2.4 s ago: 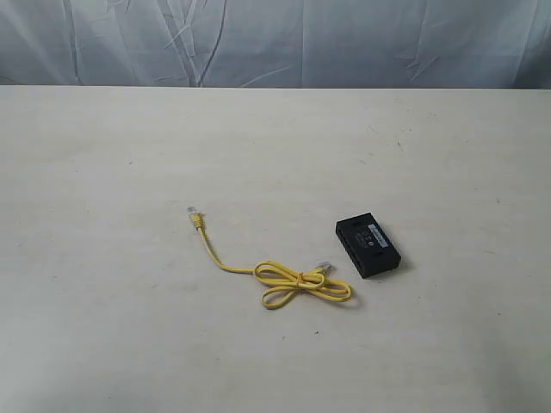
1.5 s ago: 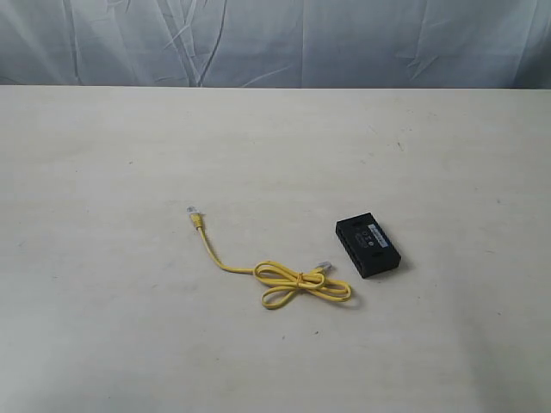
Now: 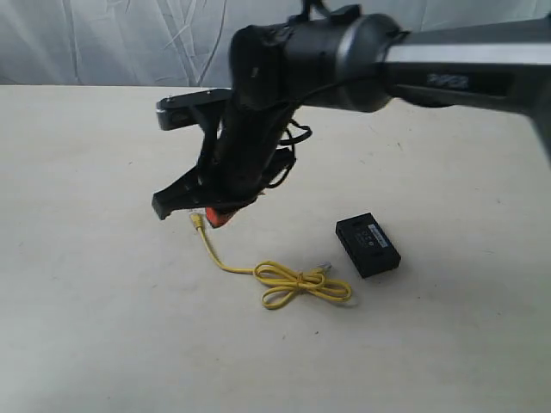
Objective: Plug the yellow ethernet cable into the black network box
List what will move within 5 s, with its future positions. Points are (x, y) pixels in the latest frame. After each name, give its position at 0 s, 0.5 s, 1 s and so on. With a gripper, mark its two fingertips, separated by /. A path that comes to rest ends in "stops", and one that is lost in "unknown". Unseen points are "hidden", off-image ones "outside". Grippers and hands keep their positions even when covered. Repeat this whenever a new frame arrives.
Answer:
yellow ethernet cable: (285, 274) (285, 274) (285, 274) (293, 272) (319, 259) (414, 258) (461, 276) (482, 289) (475, 283) (464, 277) (487, 310)
black network box: (368, 245) (368, 245) (368, 245) (368, 245) (367, 245) (365, 245) (368, 247) (369, 248) (360, 251) (348, 254) (343, 256)
robot's left gripper: outside outside outside outside outside outside outside outside outside outside (126, 181)/(126, 181)
robot's right gripper: (211, 222)/(211, 222) (197, 229)/(198, 228) (184, 241)/(205, 231) (203, 242)/(205, 241) (211, 203)/(213, 202) (330, 195)/(332, 195) (353, 229)/(355, 228) (398, 237)/(399, 236) (384, 230)/(386, 229) (356, 235)/(357, 234) (390, 264)/(392, 263)

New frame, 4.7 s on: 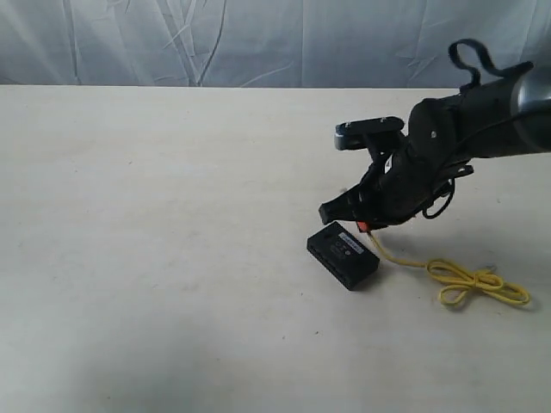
yellow ethernet cable: (461, 275) (485, 317) (455, 313) (427, 296) (429, 286) (464, 289) (472, 294) (488, 294) (476, 296) (466, 296) (461, 295)
black network box: (343, 256) (339, 253) (323, 243) (303, 228) stops
robot's left gripper: outside (193, 190)/(193, 191) (206, 192)/(206, 192) (206, 192)/(206, 192) (217, 159)/(217, 159) (286, 163)/(286, 163) (304, 201)/(304, 202) (295, 214)/(295, 214) (283, 198)/(283, 198) (292, 215)/(292, 215) (294, 218)/(294, 218)
robot's right gripper: (359, 230)/(361, 229) (379, 282)/(381, 282) (357, 255)/(359, 254) (335, 241)/(337, 241) (337, 203)/(339, 203) (363, 236)/(365, 236) (365, 246)/(367, 245) (382, 247)/(384, 246) (370, 282)/(372, 281) (353, 284)/(355, 283) (347, 284)/(348, 283)

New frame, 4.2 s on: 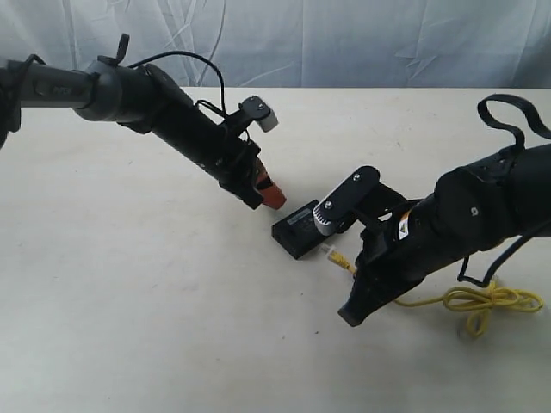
yellow ethernet cable: (469, 297) (464, 295) (459, 294) (455, 293) (459, 289) (462, 287) (462, 285) (462, 282) (461, 277) stops
robot's left gripper: (287, 207)/(287, 207) (293, 216)/(293, 216) (294, 220)/(294, 220) (294, 220)/(294, 221) stops
robot's right gripper: (360, 282)/(361, 280) (352, 289)/(353, 288) (344, 281)/(346, 279) (344, 285)/(345, 284) (352, 281)/(354, 280) (349, 278)/(350, 276) (351, 277)/(352, 276) (349, 274)/(350, 273) (354, 275)/(355, 274) (353, 267)/(354, 265) (354, 271)/(355, 269)

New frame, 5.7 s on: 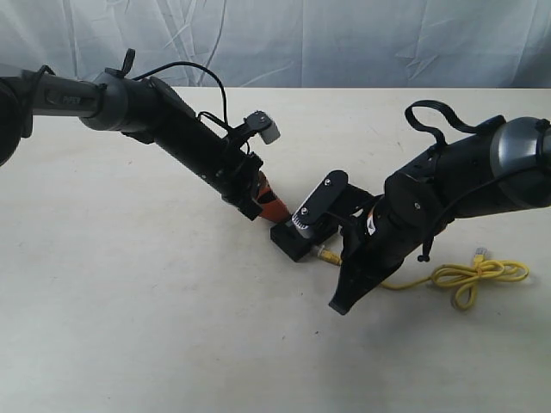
robot's right gripper: (352, 273)/(353, 272) (350, 272)/(351, 271) (346, 274)/(347, 273) (351, 271)/(352, 270) (358, 274)/(359, 273) (355, 271)/(356, 269) (354, 272)/(355, 271) (351, 270)/(352, 269) (351, 272)/(352, 270) (346, 265)/(347, 264) (339, 264)/(346, 256)

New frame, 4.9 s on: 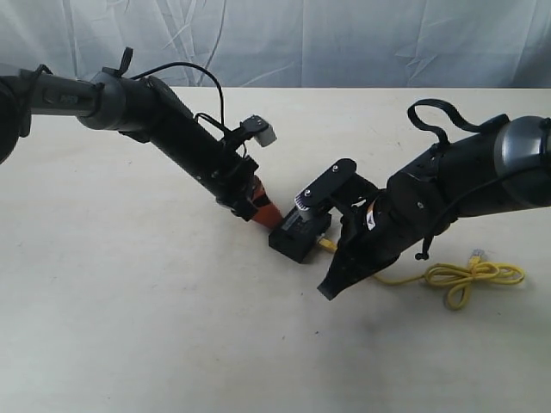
robot's left gripper: (285, 229)/(285, 229) (233, 186)/(233, 186) (95, 74)/(96, 74) (19, 119)/(20, 119) (19, 119)/(20, 119) (19, 119)/(19, 119) (19, 119)/(19, 119) (19, 119)/(19, 119) outside outside outside
robot's right gripper: (345, 264)/(346, 262) (346, 238)/(364, 229) (496, 177)/(496, 177) outside outside outside outside stops

